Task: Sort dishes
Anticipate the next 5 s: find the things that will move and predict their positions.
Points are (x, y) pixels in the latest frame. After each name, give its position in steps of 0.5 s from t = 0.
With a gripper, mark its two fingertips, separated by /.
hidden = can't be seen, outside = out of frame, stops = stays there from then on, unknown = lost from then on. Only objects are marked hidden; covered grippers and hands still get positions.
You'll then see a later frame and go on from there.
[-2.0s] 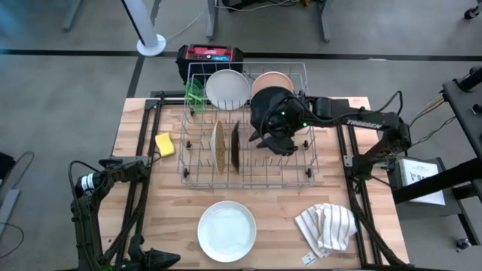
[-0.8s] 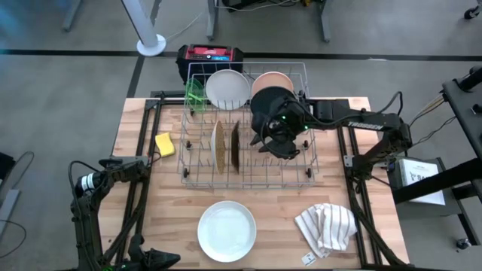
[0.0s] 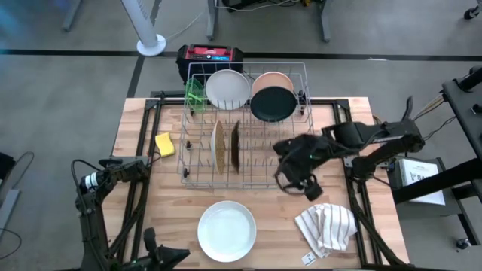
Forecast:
robot's left gripper: (190, 252)/(190, 252) (188, 253)/(188, 253) (184, 245)/(184, 245) (186, 238)/(186, 238) (189, 232)/(189, 232) (191, 229)/(191, 229) (193, 232)/(193, 232) (197, 238)/(197, 238) (199, 240)/(199, 240) (189, 243)/(189, 243) (178, 269)/(178, 269)
robot's right gripper: (280, 188)/(273, 178) (292, 211)/(290, 200) (287, 226)/(289, 215) (273, 236)/(277, 227) (261, 237)/(267, 229) (252, 227)/(258, 221) (247, 232)/(254, 226) (246, 230)/(252, 224) (246, 226)/(247, 225) (246, 223)/(247, 223) (245, 211)/(245, 211)

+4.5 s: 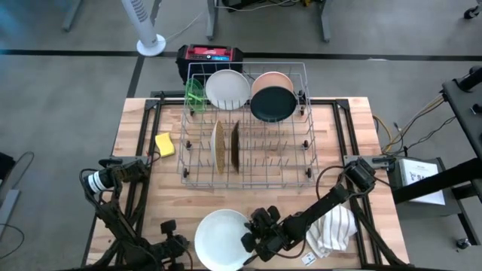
large white plate: (224, 240) (229, 229) (234, 218) (240, 209) (253, 211) (266, 213) (277, 214) (279, 210) (276, 201) (275, 197) (262, 201)
robot's left gripper: (189, 243)/(189, 243) (178, 269)/(178, 269) (184, 253)/(184, 253) (202, 233)/(202, 233) (223, 234)/(223, 234) (246, 237)/(246, 237) (260, 233)/(260, 233) (247, 226)/(247, 226) (235, 210)/(235, 210) (234, 205)/(233, 210) (228, 206)/(228, 214)
robot's right gripper: (246, 223)/(247, 223) (245, 211)/(245, 211) (246, 201)/(246, 201) (253, 191)/(253, 191) (265, 194)/(265, 194) (280, 199)/(280, 199) (290, 200)/(290, 200) (292, 197)/(292, 197) (291, 191)/(291, 191) (294, 185)/(294, 185) (279, 183)/(279, 183)

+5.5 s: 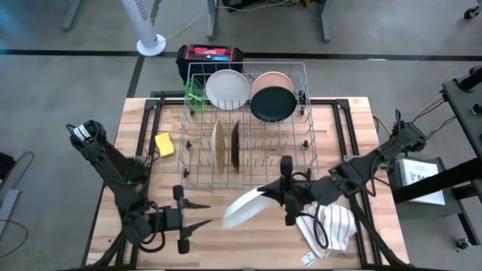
large white plate: (250, 206) (252, 185) (254, 163) (235, 153) (228, 149) (221, 150) (214, 153) (211, 150) stops
robot's left gripper: (211, 208)/(212, 220) (197, 183)/(203, 193) (194, 170)/(199, 181) (199, 164)/(207, 178) (200, 163)/(210, 181) (200, 159)/(210, 175) (201, 161)/(209, 172) (196, 156)/(199, 159) (196, 155)/(200, 159) (194, 151)/(197, 154) (193, 148)/(196, 150)
robot's right gripper: (258, 189)/(258, 189) (277, 160)/(277, 160) (273, 138)/(273, 138) (252, 129)/(252, 129) (250, 122)/(250, 122) (238, 126)/(238, 126) (230, 130)/(230, 130) (227, 124)/(227, 124) (225, 125)/(225, 119) (224, 123)/(224, 112) (224, 122)/(224, 109)

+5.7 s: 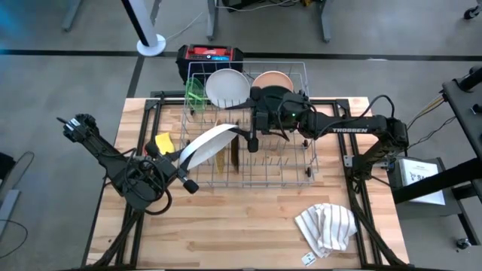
large white plate: (209, 147) (209, 147) (204, 142) (195, 134) (189, 128) (183, 122) (182, 121) (197, 133) (208, 141) (209, 142) (201, 134)
robot's left gripper: (193, 148)/(196, 150) (193, 147)/(196, 149) (188, 141)/(190, 144) (178, 131)/(180, 134) (173, 126)/(175, 128) (166, 121)/(168, 123) (165, 120)/(167, 122) (180, 131)/(183, 134) (192, 140)/(195, 142) (194, 141)/(197, 144) (179, 129)/(181, 131)
robot's right gripper: (224, 124)/(225, 107) (224, 126)/(224, 108) (225, 124)/(226, 105) (227, 119)/(229, 101) (239, 113)/(242, 96) (250, 117)/(252, 101) (254, 118)/(256, 101) (254, 121)/(251, 102) (248, 125)/(245, 105) (251, 134)/(245, 115) (253, 131)/(250, 114)

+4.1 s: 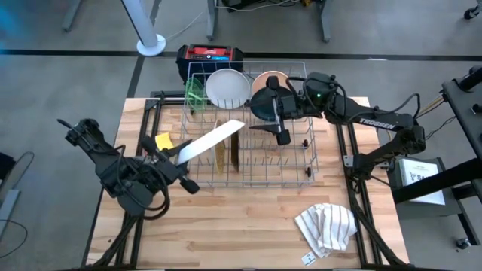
large white plate: (210, 142) (209, 142) (198, 131) (191, 122) (203, 132) (212, 139) (218, 142) (221, 143) (223, 143) (225, 140) (228, 138)
robot's left gripper: (193, 140)/(196, 143) (194, 141)/(196, 143) (176, 128)/(179, 130) (171, 118)/(173, 121) (186, 130)/(188, 133) (196, 138)/(199, 141) (203, 143)/(206, 146) (203, 142)/(206, 145) (203, 142)/(211, 149) (200, 139)/(212, 151) (201, 141)/(212, 154)
robot's right gripper: (249, 126)/(245, 106) (250, 132)/(245, 113) (255, 132)/(251, 115) (259, 133)/(256, 116) (252, 127)/(249, 107) (245, 126)/(242, 105) (239, 127)/(236, 111) (237, 120)/(237, 118) (237, 122)/(237, 121) (239, 119)/(239, 119) (244, 113)/(244, 113)

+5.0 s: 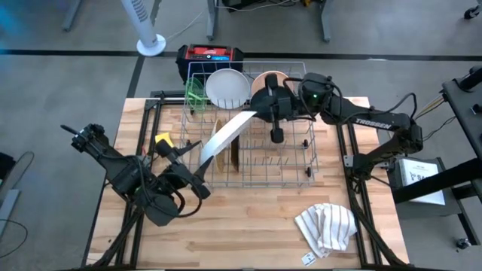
large white plate: (228, 138) (246, 137) (264, 137) (270, 136) (269, 138) (267, 142) (265, 145) stops
robot's left gripper: (201, 141)/(212, 154) (201, 148)/(210, 162) (195, 156)/(204, 171) (188, 156)/(197, 172) stops
robot's right gripper: (244, 113)/(244, 113) (255, 108)/(255, 108) (277, 115)/(277, 115) (274, 126)/(274, 126) (273, 134)/(273, 134) (266, 138)/(266, 138) (263, 140)/(263, 140) stops

